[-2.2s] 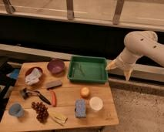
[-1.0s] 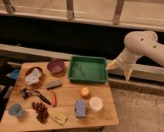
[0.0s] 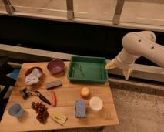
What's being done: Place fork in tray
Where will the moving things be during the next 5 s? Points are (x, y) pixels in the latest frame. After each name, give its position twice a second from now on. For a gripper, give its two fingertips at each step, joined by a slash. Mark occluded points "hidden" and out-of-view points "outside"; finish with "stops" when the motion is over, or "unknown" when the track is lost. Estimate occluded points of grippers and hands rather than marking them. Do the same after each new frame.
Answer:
robot's right gripper: (108, 69)/(127, 78) (92, 64)/(111, 69) (88, 63)/(107, 67) (83, 65)/(101, 69) (77, 66)/(93, 67) (77, 66)/(93, 67) (74, 61)/(90, 61) (79, 61)/(95, 61) (81, 61)/(96, 62) (79, 63)/(93, 64) (79, 67)/(93, 67)

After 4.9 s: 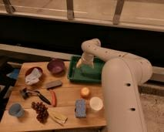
clear plastic fork: (81, 70) (81, 70) (81, 70) (81, 70) (81, 70) (82, 70) (83, 70) (83, 71) (83, 68) (84, 60) (85, 56)
robot's right gripper: (79, 66)/(93, 67) (79, 67)/(93, 67) (79, 68)/(92, 69) (78, 70)/(91, 69) (78, 71)/(91, 71) (81, 71)/(88, 71) (84, 71)/(85, 71) (84, 71)/(85, 71) (83, 68)/(84, 68) (84, 61)/(85, 61) (87, 58)/(88, 58)

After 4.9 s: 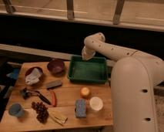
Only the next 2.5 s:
clear plastic fork: (85, 57) (87, 54) (88, 56) (88, 61) (86, 67) (85, 69)
robot's right gripper: (86, 58)/(87, 58) (89, 55)/(90, 55) (89, 56)/(90, 56) (89, 61)/(90, 61) (87, 67)/(88, 67) (82, 69)/(88, 69)

